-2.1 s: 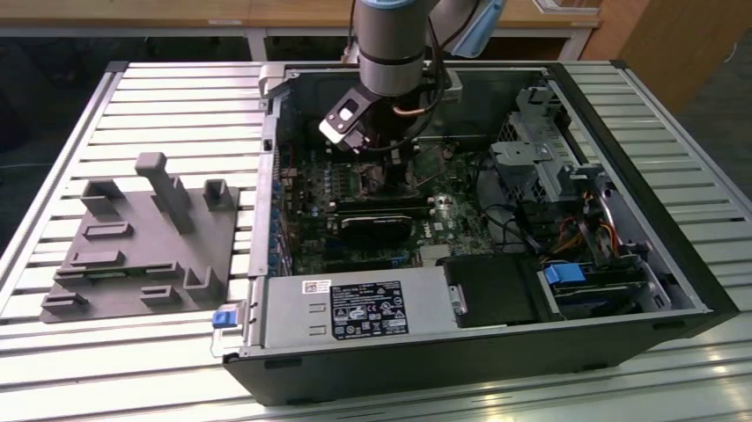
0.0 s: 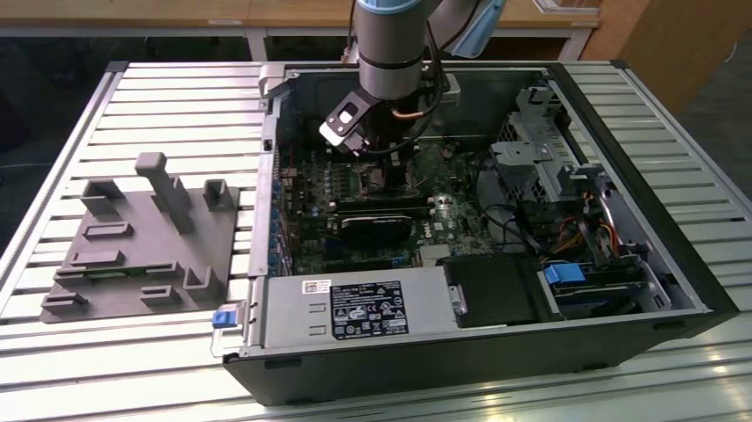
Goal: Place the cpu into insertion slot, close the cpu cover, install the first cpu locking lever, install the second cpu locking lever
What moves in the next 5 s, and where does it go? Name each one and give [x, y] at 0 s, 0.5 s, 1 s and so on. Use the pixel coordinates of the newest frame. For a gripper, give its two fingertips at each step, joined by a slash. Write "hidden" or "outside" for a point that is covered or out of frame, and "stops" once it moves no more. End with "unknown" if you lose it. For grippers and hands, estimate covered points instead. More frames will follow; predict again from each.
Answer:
gripper: [391, 198]/[386, 174] [390, 197]/[386, 173] [390, 197]/[386, 173] [391, 197]/[386, 173] [391, 196]/[386, 172] [391, 194]/[386, 170] [391, 195]/[387, 170] [391, 191]/[388, 175] [390, 187]/[388, 179] stops

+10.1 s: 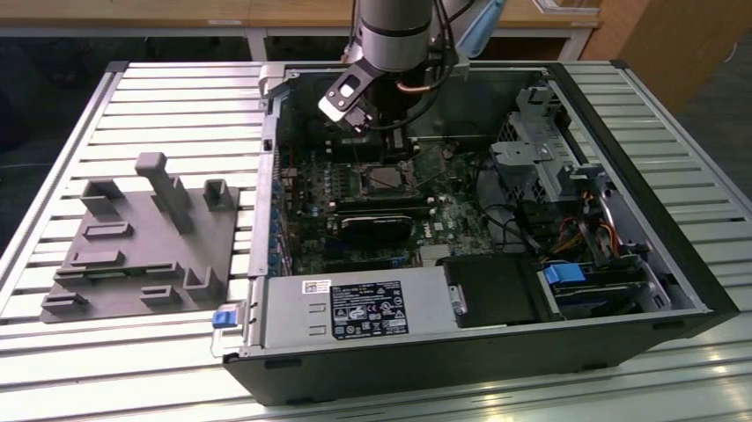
gripper: [390, 169]/[390, 169] [390, 168]/[390, 168] [390, 167]/[390, 166] [390, 165]/[390, 165] [392, 165]/[392, 165] [402, 164]/[402, 164] [402, 161]/[402, 161] [405, 159]/[405, 159] [411, 158]/[411, 158] stops

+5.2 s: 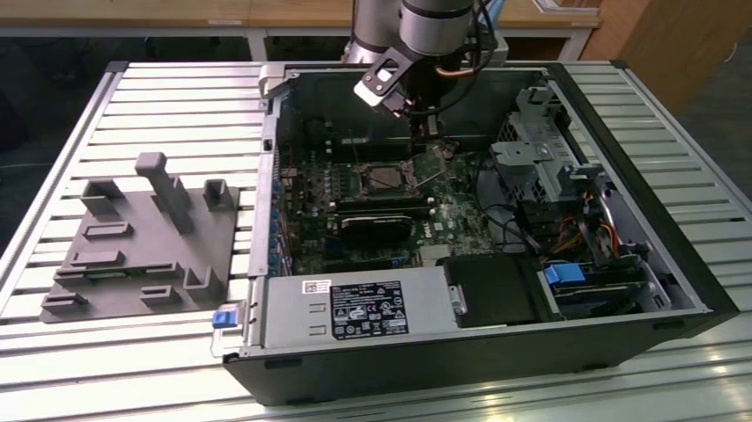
gripper: [417, 158]/[417, 158] [418, 158]/[418, 158] [419, 158]/[418, 158] [423, 157]/[422, 157] [428, 157]/[428, 157] [429, 157]/[429, 157] [430, 160]/[430, 159] [430, 161]/[430, 161] [432, 162]/[432, 162] [436, 162]/[436, 161] [442, 161]/[442, 161]

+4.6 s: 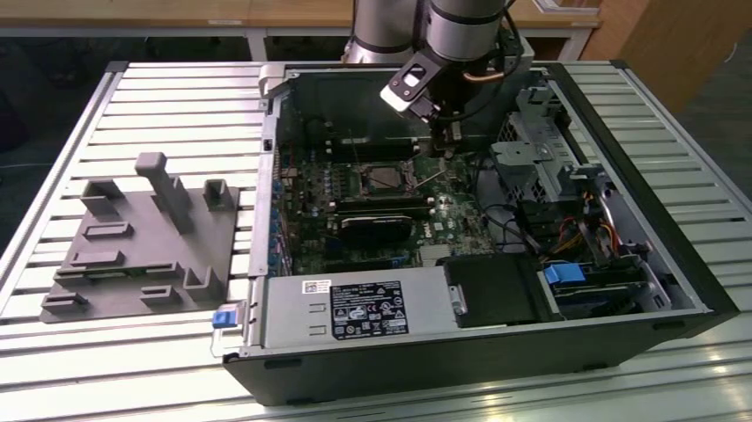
gripper: [437, 162]/[437, 161] [442, 161]/[442, 161] [444, 159]/[444, 159] [448, 159]/[448, 158] stops

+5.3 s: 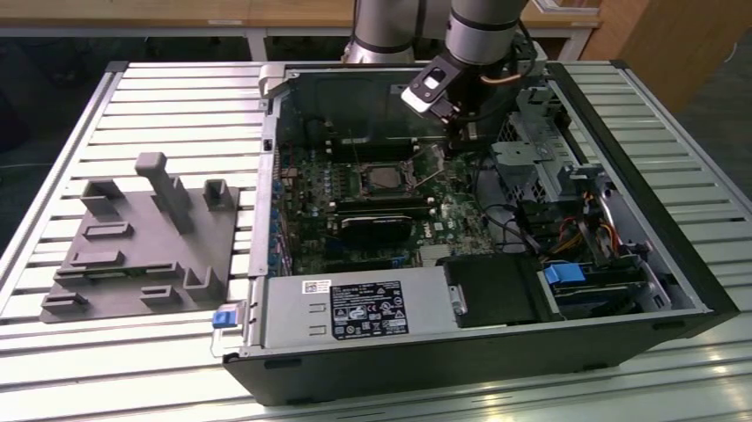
metal cpu socket cover: [427, 165] [424, 164] [422, 162] [420, 161] [419, 160] [416, 160] [414, 159] [412, 158] [401, 166] [388, 176] [385, 178]
gripper: [450, 160]/[450, 159] [445, 160]/[445, 160] [441, 160]/[441, 160] [439, 161]/[439, 160] [436, 161]/[436, 161] [433, 161]/[433, 161] [429, 161]/[429, 161] [425, 162]/[425, 161] [419, 162]/[418, 162] [412, 163]/[412, 163] [405, 165]/[405, 164]

